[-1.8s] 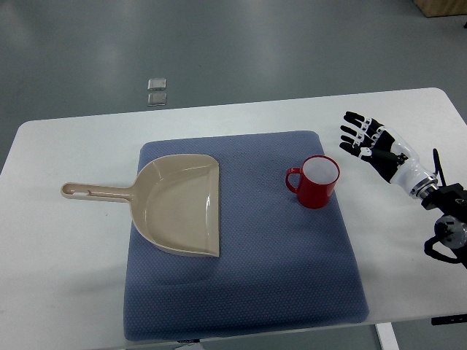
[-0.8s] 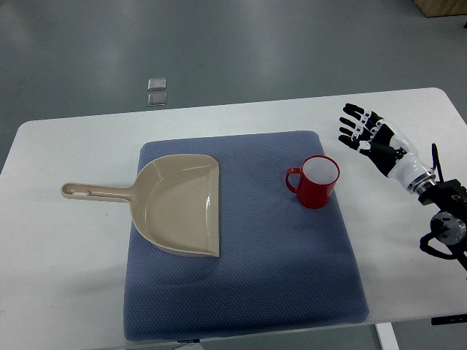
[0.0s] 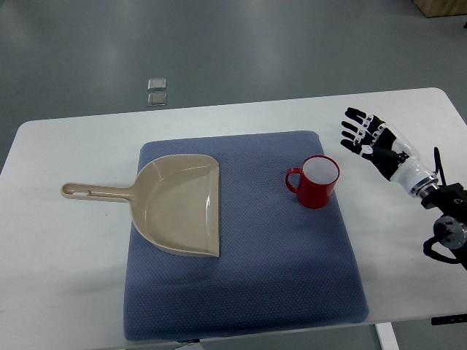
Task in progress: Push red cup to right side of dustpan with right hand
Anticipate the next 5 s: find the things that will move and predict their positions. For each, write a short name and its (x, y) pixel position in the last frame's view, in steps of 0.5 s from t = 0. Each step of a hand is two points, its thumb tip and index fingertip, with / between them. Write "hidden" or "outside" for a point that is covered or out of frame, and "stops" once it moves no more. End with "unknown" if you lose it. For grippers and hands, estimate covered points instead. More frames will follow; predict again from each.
black and white robot hand: (344, 143)/(348, 110) (345, 149)/(348, 114) (345, 156)/(345, 119) (337, 167)/(335, 129) (330, 178)/(326, 138) (327, 182)/(322, 143) (324, 184)/(319, 145) (319, 190)/(312, 149) (311, 191)/(306, 149) (304, 192)/(300, 150) (298, 191)/(294, 151)

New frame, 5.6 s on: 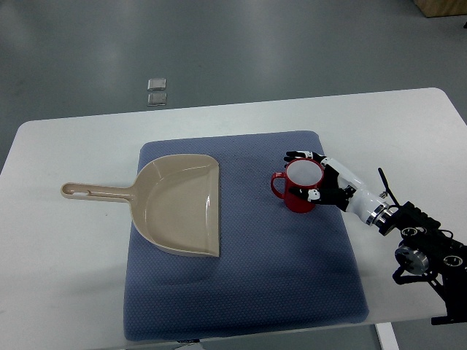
red cup: (300, 185) (286, 189) (272, 193) (259, 197) (247, 203) (239, 207) (237, 210) (234, 212) (232, 213) (226, 216) (229, 218)
black and white robot hand: (290, 190)/(286, 153) (276, 193)/(272, 156) (261, 196)/(257, 159) (248, 200)/(243, 162) (235, 205)/(231, 168) (226, 209)/(223, 173) (224, 212)/(220, 175) (221, 215)/(217, 178) (219, 218)/(214, 179) (214, 226)/(208, 183) (219, 229)/(213, 185)

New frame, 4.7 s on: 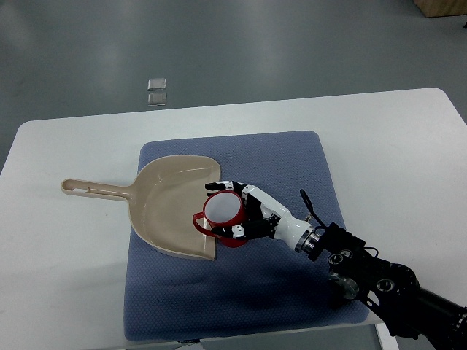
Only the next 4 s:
red cup: (223, 219) (233, 217) stops
black and white robot hand: (212, 230)/(205, 186) (224, 228)/(217, 185) (228, 227)/(221, 184) (233, 227)/(225, 182) (235, 234)/(225, 189) (242, 236)/(231, 191) (258, 224)/(247, 181) (288, 190)/(284, 151) (315, 154)/(320, 117)

